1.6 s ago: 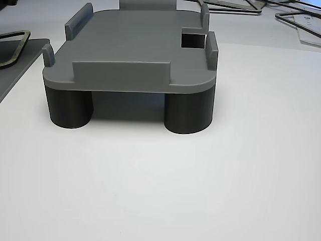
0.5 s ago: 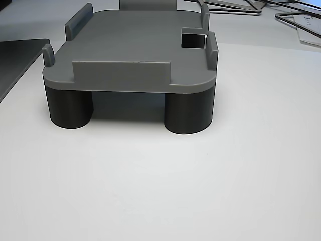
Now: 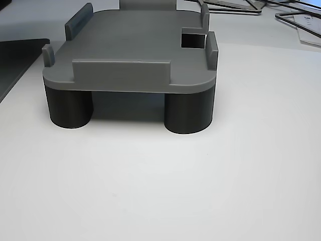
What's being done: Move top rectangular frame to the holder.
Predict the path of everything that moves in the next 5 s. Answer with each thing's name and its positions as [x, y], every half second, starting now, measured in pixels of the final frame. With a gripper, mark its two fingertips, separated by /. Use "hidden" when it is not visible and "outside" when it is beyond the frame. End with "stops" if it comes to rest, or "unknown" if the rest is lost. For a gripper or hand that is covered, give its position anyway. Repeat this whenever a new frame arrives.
rectangular frame with adhesive backing: hidden [133, 9] [135, 15] [136, 23] [136, 27] [134, 29] [134, 33] [134, 36] [134, 40] stops
black robot gripper: outside [59, 17]/[69, 15] [59, 26]/[70, 23] [60, 36]/[72, 34] [60, 42]/[72, 40] [58, 44]/[71, 42] outside outside outside outside outside

